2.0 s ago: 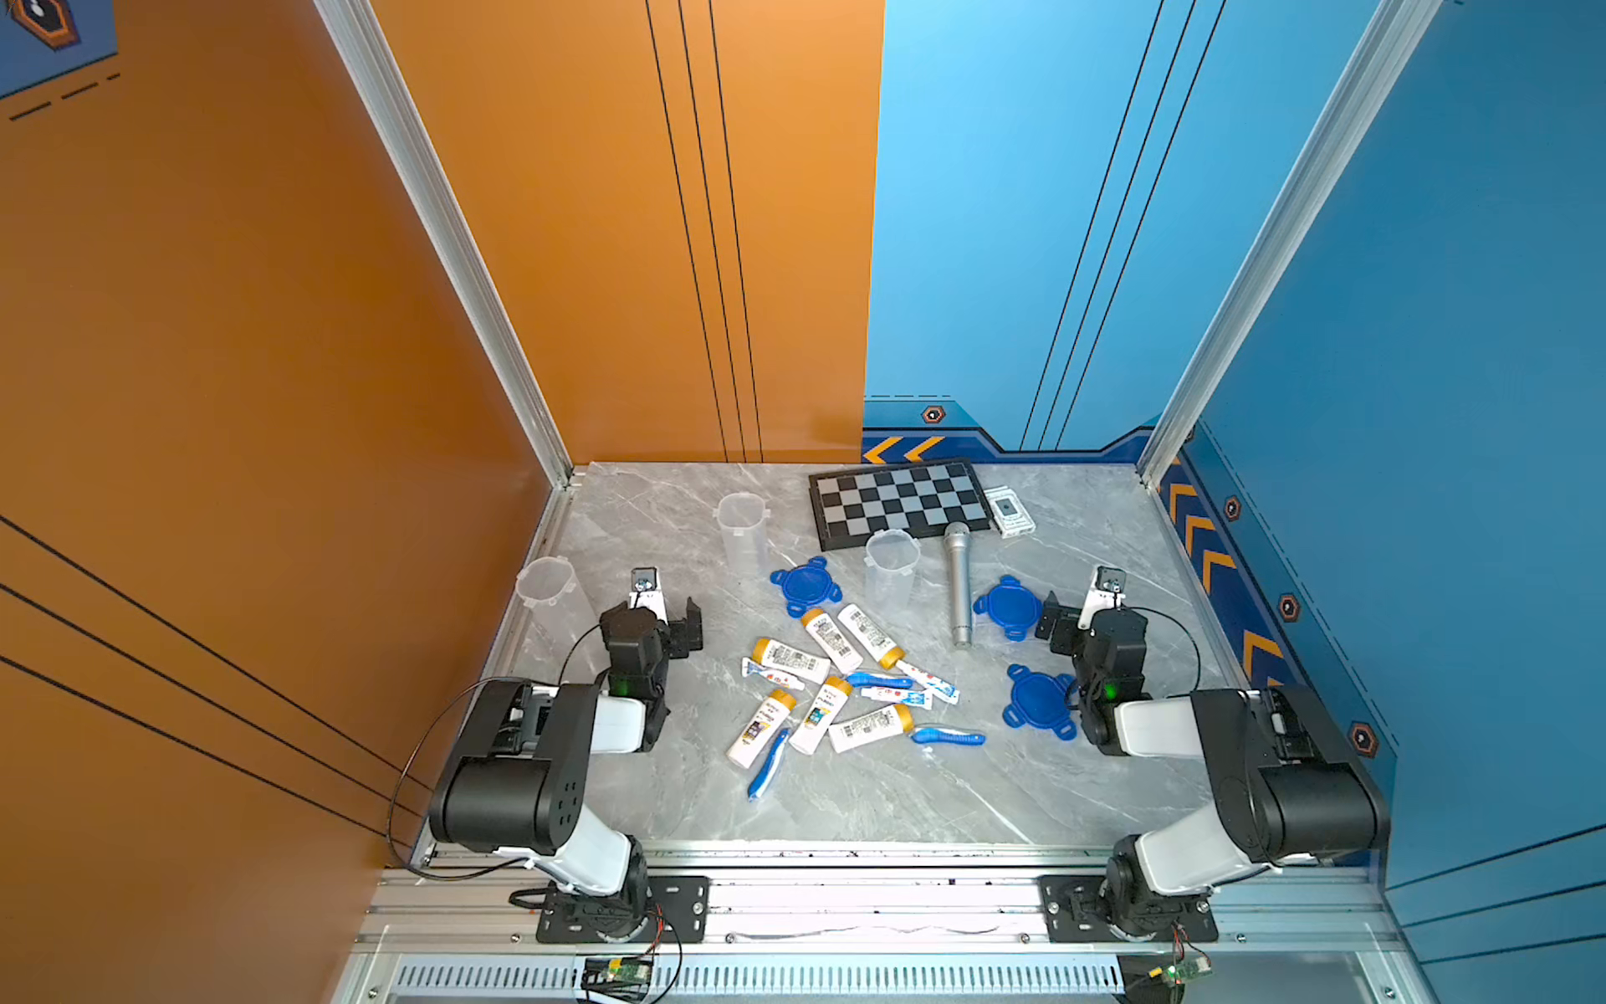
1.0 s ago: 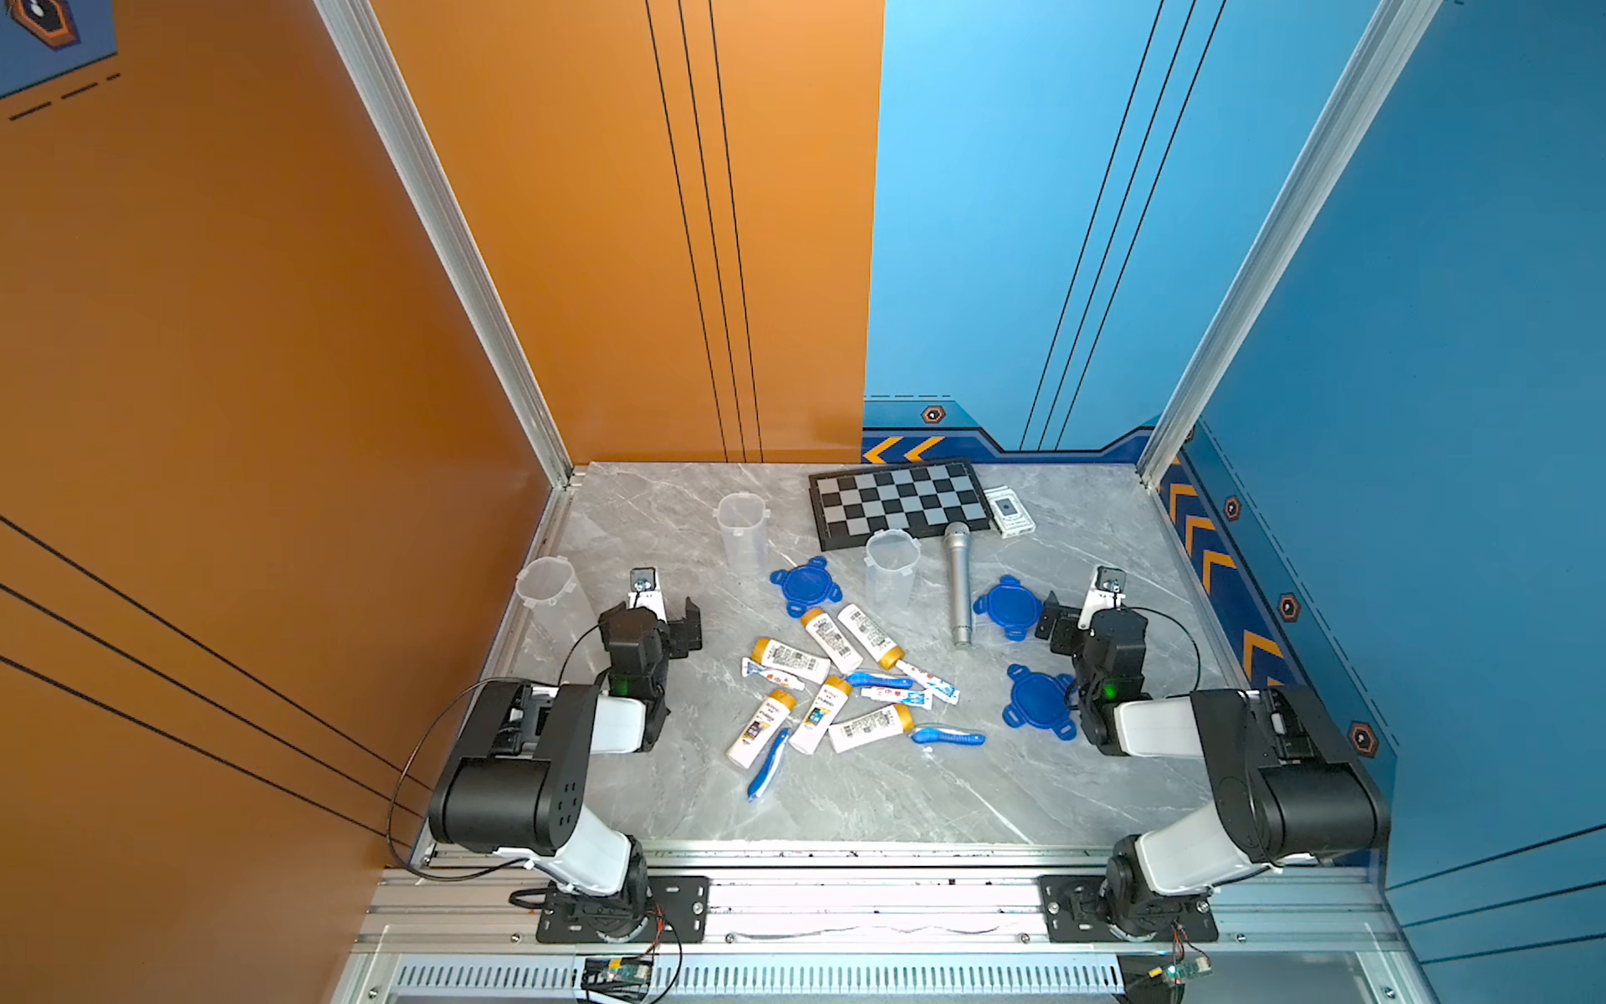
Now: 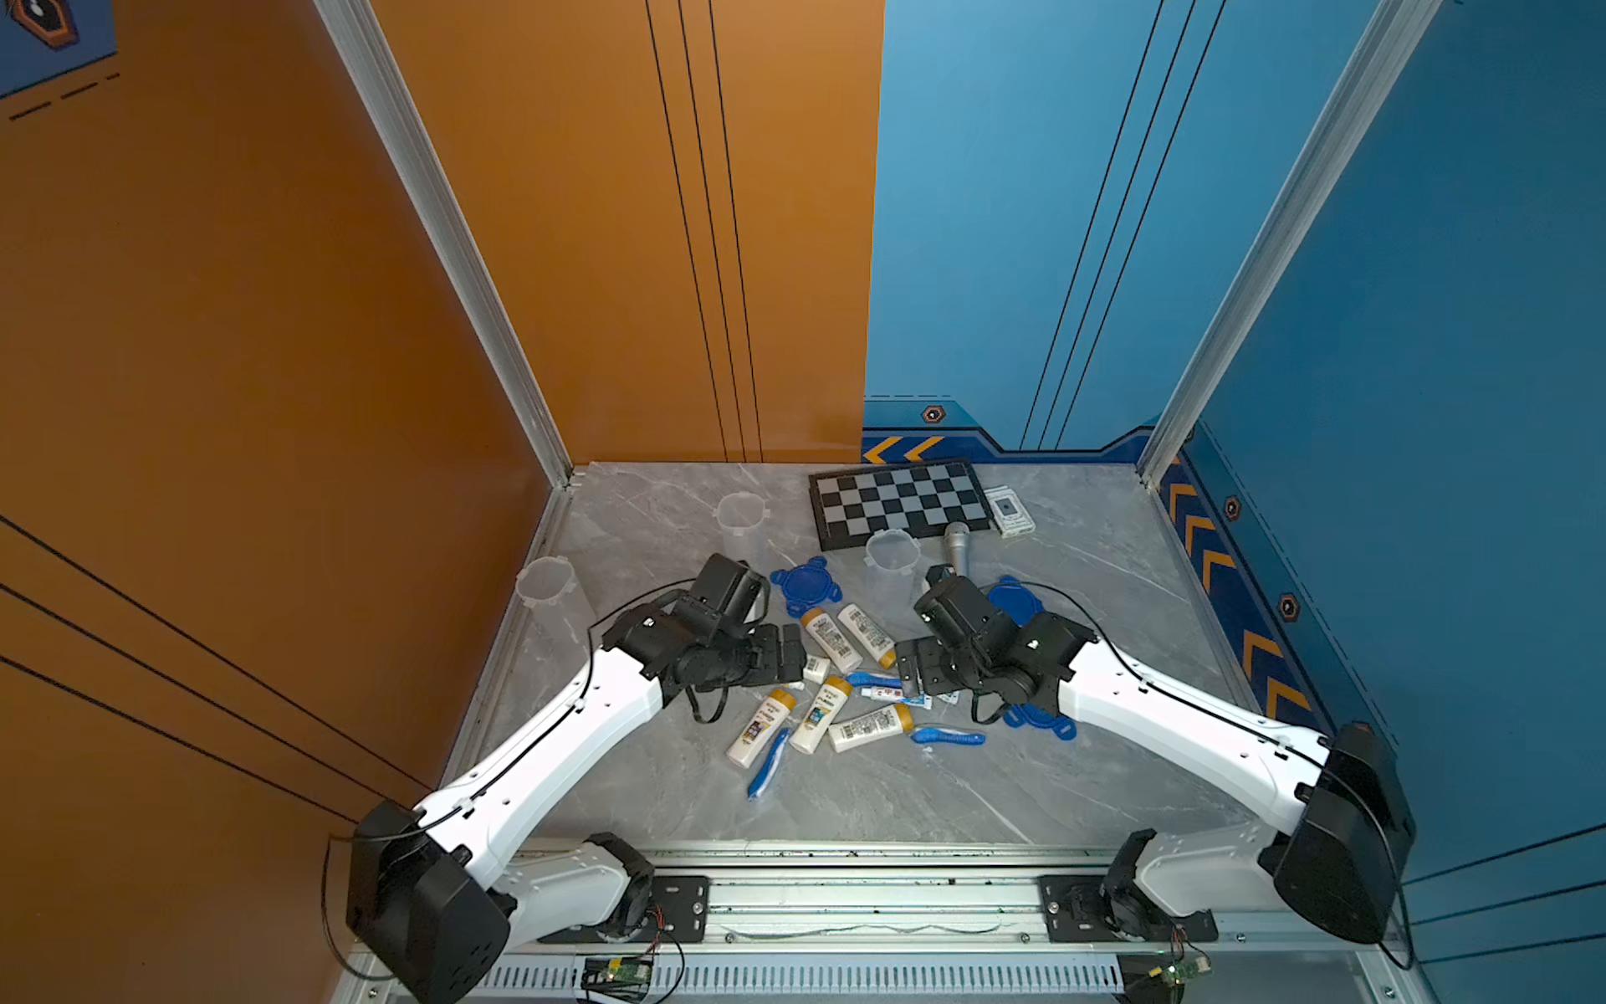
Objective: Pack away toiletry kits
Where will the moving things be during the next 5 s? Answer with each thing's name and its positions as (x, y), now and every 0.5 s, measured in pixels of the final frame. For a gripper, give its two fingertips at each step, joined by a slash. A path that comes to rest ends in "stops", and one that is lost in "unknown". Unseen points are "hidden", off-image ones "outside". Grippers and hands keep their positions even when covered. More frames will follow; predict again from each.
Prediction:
white bottle with orange cap: (868, 728) (868, 728) (868, 728) (868, 728) (873, 708) (865, 669) (861, 650) (866, 612) (888, 527) (888, 540) (889, 556)
robot's left gripper: (740, 668)/(803, 659) (830, 697)/(881, 729) (849, 714)/(880, 748) (846, 735)/(863, 756) (853, 723)/(865, 734) (843, 701)/(856, 710) (843, 687)/(857, 696) (823, 664)/(863, 682) (790, 645)/(840, 654) (765, 649)/(818, 652) (736, 711)/(788, 713)
robot's right gripper: (900, 664)/(965, 651) (976, 687)/(1036, 720) (987, 700)/(1043, 740) (995, 695)/(1046, 739) (957, 692)/(1007, 726) (845, 676)/(881, 694) (835, 655)/(854, 666) (847, 618)/(857, 623) (876, 504)/(891, 503) (872, 519)/(887, 516) (871, 537)/(889, 532)

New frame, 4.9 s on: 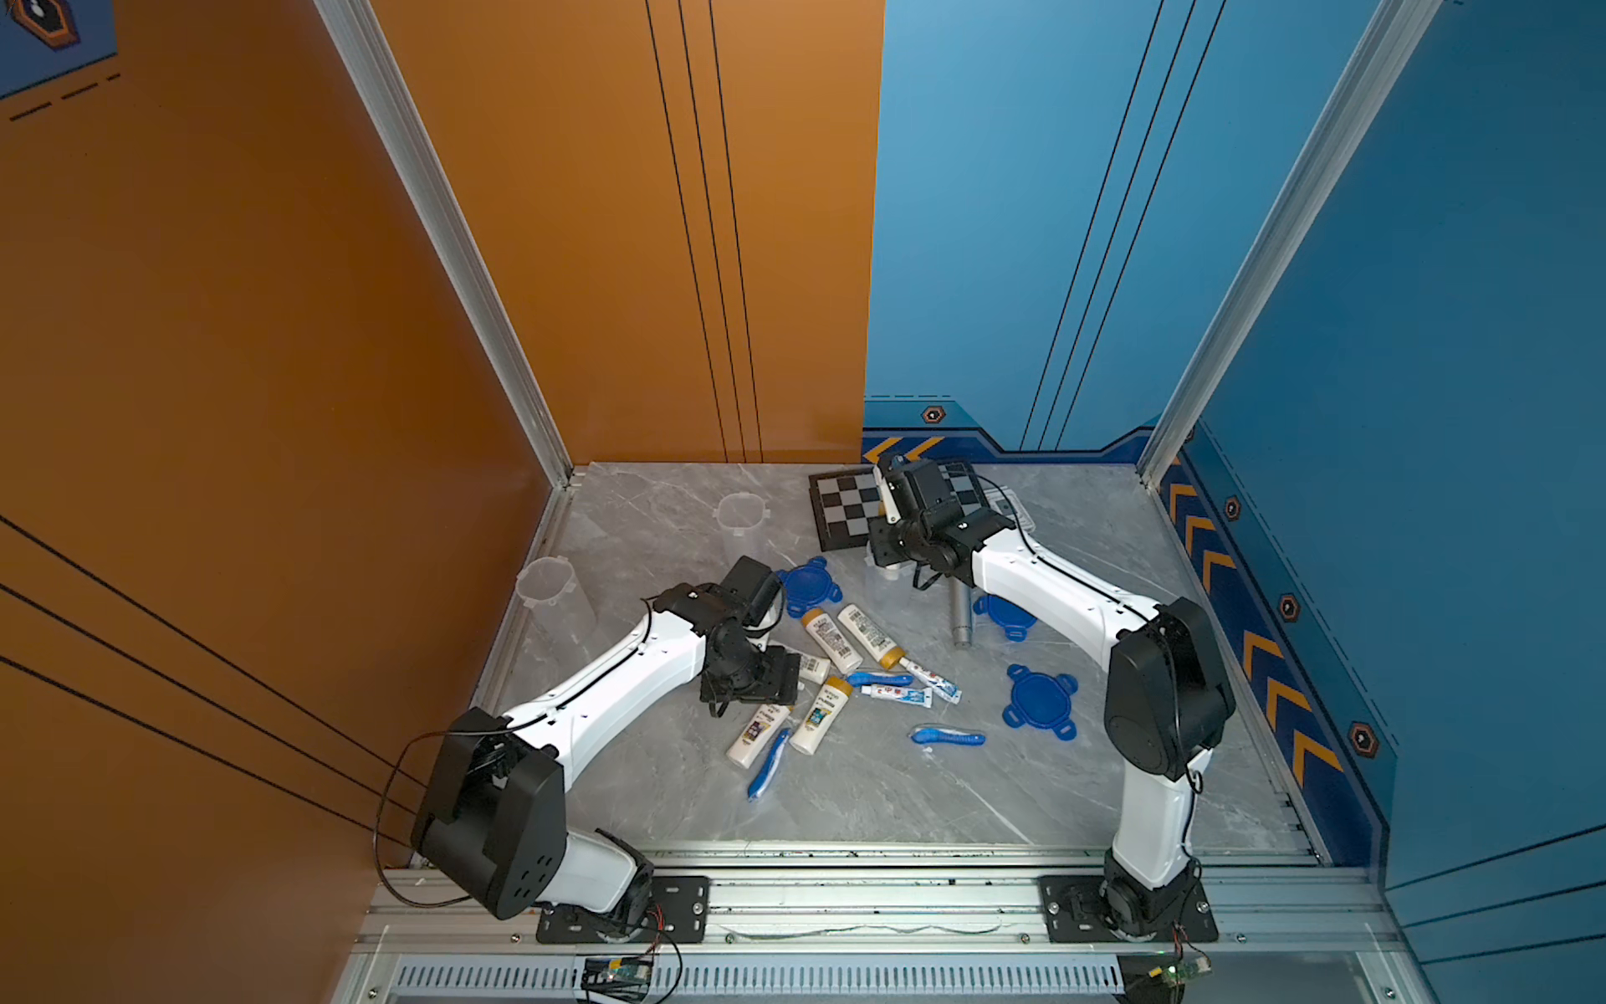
white bottle with orange cap: (821, 715) (821, 715) (821, 715) (823, 717) (826, 720) (840, 688) (848, 679) (884, 599) (899, 554) (893, 572) (893, 586)
robot's left gripper: (741, 694)/(794, 695) (725, 740)/(773, 742) (769, 723)/(806, 732) (802, 718)/(833, 731) (810, 730)/(829, 741) (824, 712)/(844, 722) (838, 708)/(856, 717) (808, 678)/(857, 693) (786, 680)/(837, 691) (781, 691)/(829, 700) (770, 703)/(814, 712)
robot's right gripper: (874, 534)/(889, 530) (866, 542)/(887, 537) (877, 550)/(927, 545) (939, 593)/(995, 602) (946, 625)/(999, 643) (874, 669)/(913, 685) (838, 670)/(852, 678) (867, 587)/(876, 590) (889, 515)/(902, 514) (879, 534)/(896, 531) (869, 540)/(902, 534)

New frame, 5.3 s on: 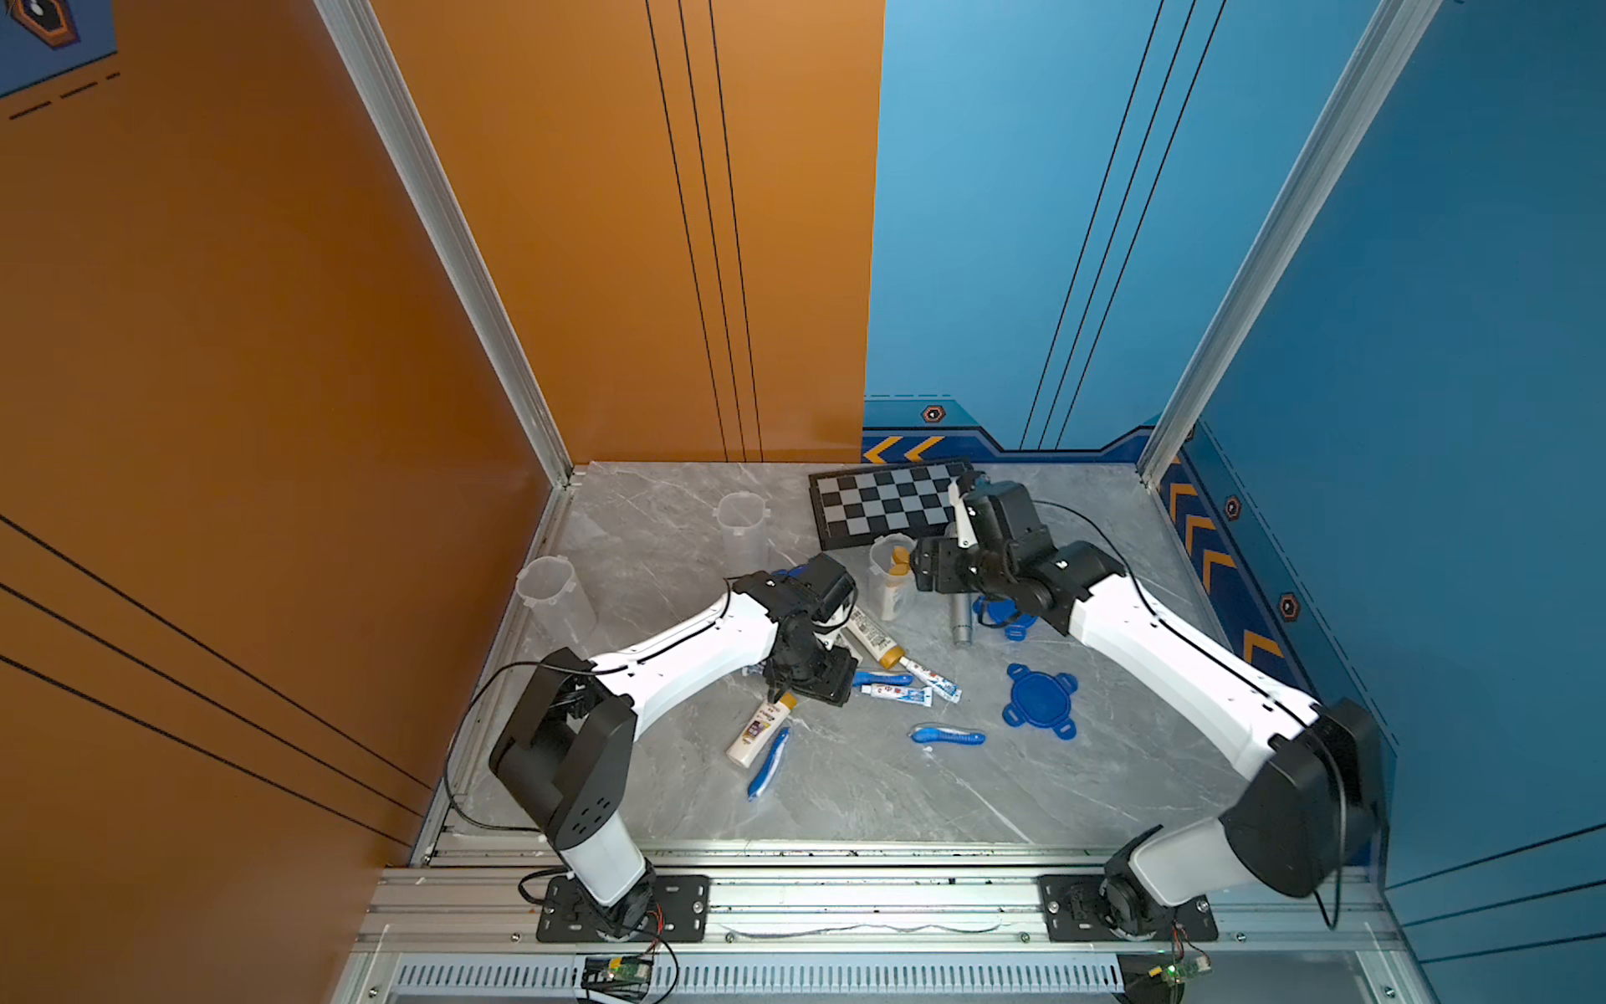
blue folding toothbrush: (946, 735) (946, 735) (947, 735) (939, 734) (923, 714) (909, 678) (905, 643) (894, 593) (884, 549) (886, 564) (886, 572)
robot's left gripper: (807, 687)/(847, 699) (917, 704)/(950, 737) (928, 726)/(945, 754) (926, 737)/(934, 751) (889, 695)/(901, 705) (891, 688)/(904, 696) (879, 676)/(895, 685) (799, 668)/(841, 680) (790, 672)/(833, 683) (819, 669)/(857, 678) (869, 675)/(899, 691)
robot's right gripper: (910, 561)/(962, 560) (1022, 648)/(1077, 687) (1035, 662)/(1087, 706) (1037, 676)/(1086, 722) (985, 674)/(1029, 712) (898, 656)/(927, 679) (888, 650)/(894, 654) (887, 522)/(896, 523) (878, 522)/(887, 521) (873, 536)/(899, 534) (915, 521)/(962, 526)

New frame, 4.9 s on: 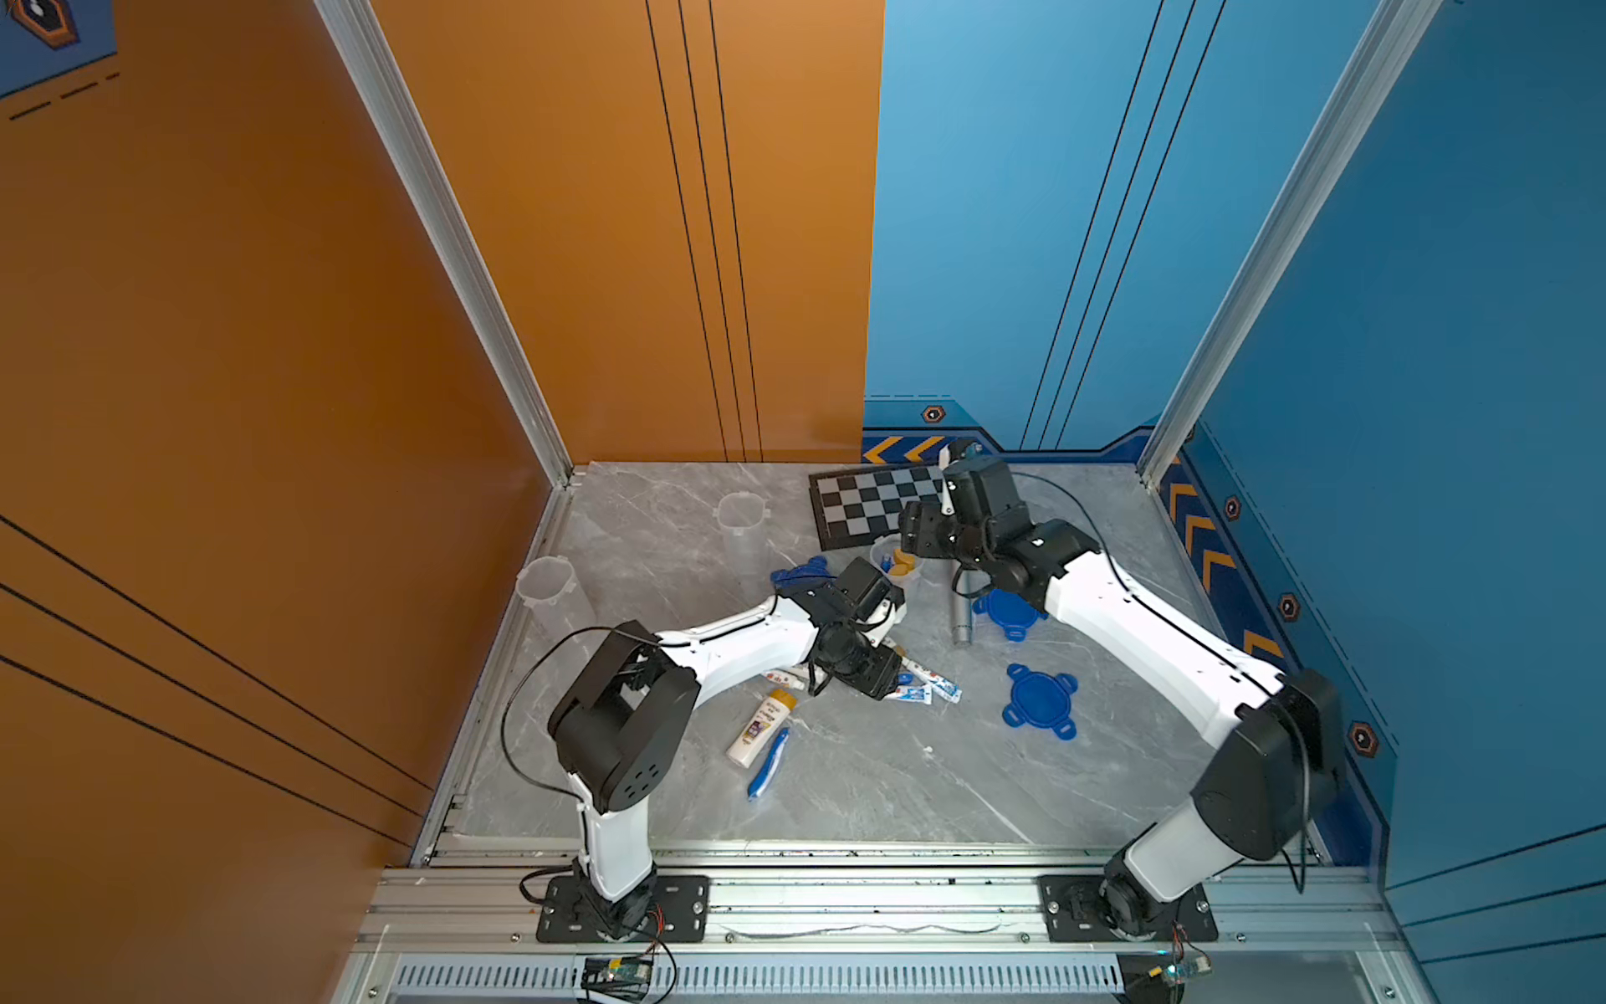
small toothpaste tube: (896, 693) (896, 693) (898, 690) (891, 673) (890, 659) (894, 614) (898, 550) (890, 556) (886, 570) stops
robot's left gripper: (865, 672)/(895, 688) (885, 688)/(910, 710) (887, 707)/(893, 714) (881, 697)/(885, 700) (874, 693)/(878, 695) (853, 674)/(880, 686) (806, 647)/(854, 657) (796, 639)/(848, 647) (776, 649)/(830, 657) (743, 669)/(795, 667) (747, 671)/(788, 663)
robot's right gripper: (899, 520)/(946, 523) (997, 575)/(1046, 590) (1037, 629)/(1086, 649) (953, 696)/(995, 715) (871, 660)/(893, 676) (867, 634)/(870, 635) (889, 508)/(893, 508) (880, 523)/(884, 522) (870, 547)/(898, 546) (893, 541)/(946, 540) (918, 628)/(978, 629)

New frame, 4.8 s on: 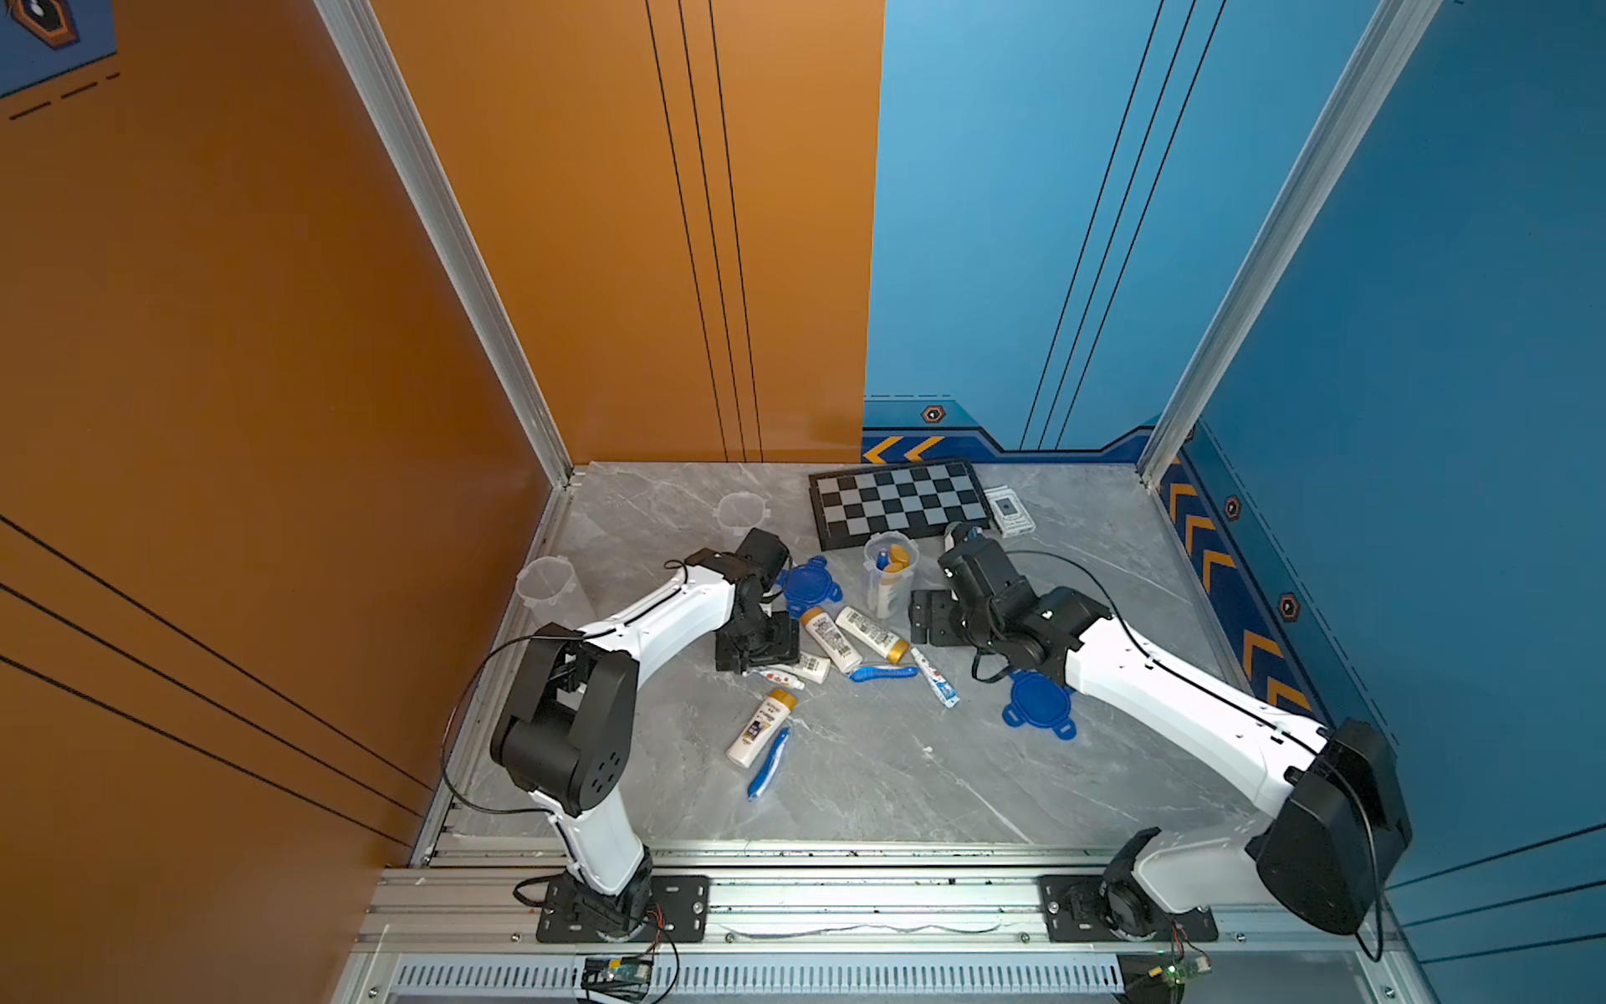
blue clip lid: (1039, 700) (1039, 700) (1039, 700) (1039, 700) (1037, 700) (1036, 700) (989, 615) (931, 555) (959, 560) (986, 572) (994, 585)
robot's left gripper: (747, 666)/(793, 661) (747, 670)/(788, 661) (776, 669)/(836, 665) (795, 655)/(856, 653) (790, 659)/(851, 656) (781, 654)/(840, 648) (766, 657)/(825, 651) (799, 609)/(806, 608) (840, 539)/(840, 538) (869, 536)/(869, 536) (869, 566)/(870, 566)
robot's right gripper: (910, 610)/(970, 609) (931, 636)/(991, 642) (1025, 676)/(1089, 709) (1015, 691)/(1079, 714) (1007, 690)/(1069, 713) (1009, 692)/(1065, 710) (960, 599)/(1019, 603) (905, 542)/(961, 542) (932, 542)/(992, 547) (957, 546)/(1017, 555) (964, 554)/(1024, 563)

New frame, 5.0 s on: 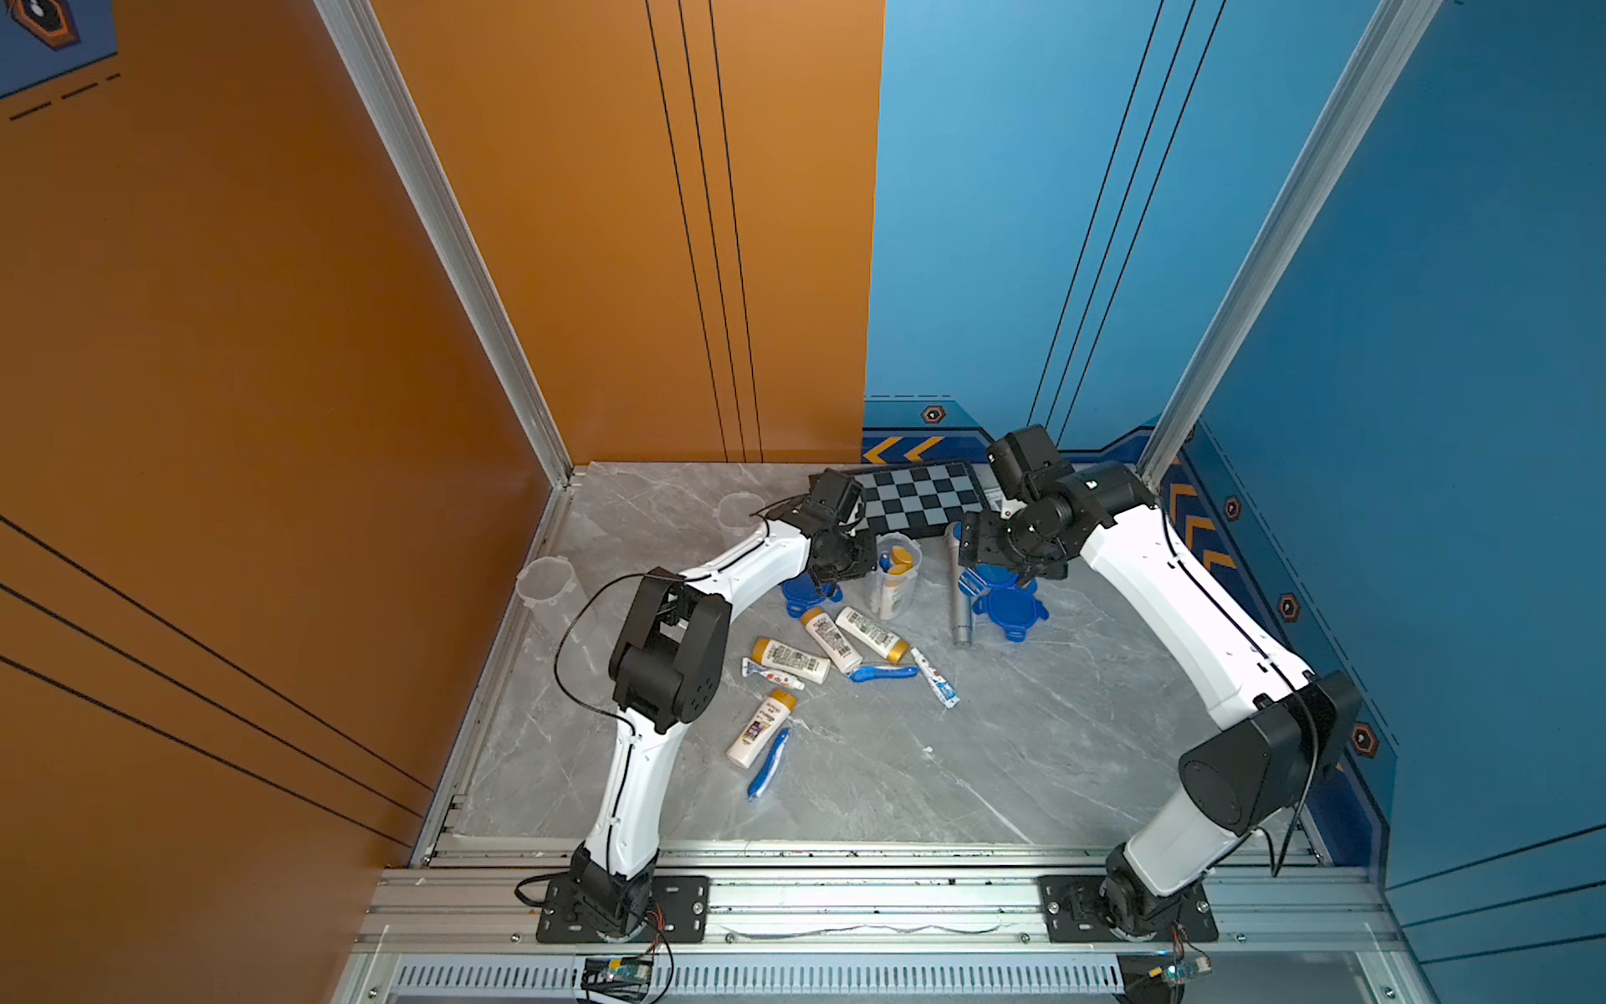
white bottle with orange cap: (896, 582) (912, 591) (928, 597) (928, 597) (928, 597) (933, 599) stops
white bottle with orange cap: (893, 590) (910, 599) (928, 605) (928, 605) (928, 605) (934, 607) stops
blue folding toothbrush: (886, 575) (901, 581) (916, 587) (916, 587) (916, 587) (920, 591) (925, 594) stops
small toothpaste tube: (891, 577) (906, 587) (918, 595) (918, 595) (918, 595) (922, 599) stops
clear plastic container: (893, 577) (909, 584) (923, 590) (923, 590) (926, 590) (930, 594) stops
blue clip lid: (994, 585) (997, 591) (1001, 597) (1001, 597) (993, 597) (991, 597) (983, 591) (955, 572) stops
robot's left gripper: (869, 566)/(870, 566) (885, 578)/(886, 578) (899, 592)/(899, 592) (887, 573)/(887, 572) (902, 571)/(903, 571) (906, 587)/(907, 587) (908, 601)/(908, 601) (877, 585)/(878, 585) (861, 590)/(861, 590) stops
robot's right gripper: (964, 554)/(1024, 563) (968, 558)/(1029, 568) (972, 569)/(1033, 578) (973, 569)/(1034, 579) (965, 571)/(1026, 581) (963, 573)/(1024, 583) (962, 571)/(1022, 581) (916, 554)/(973, 554) (914, 574)/(969, 566) stops

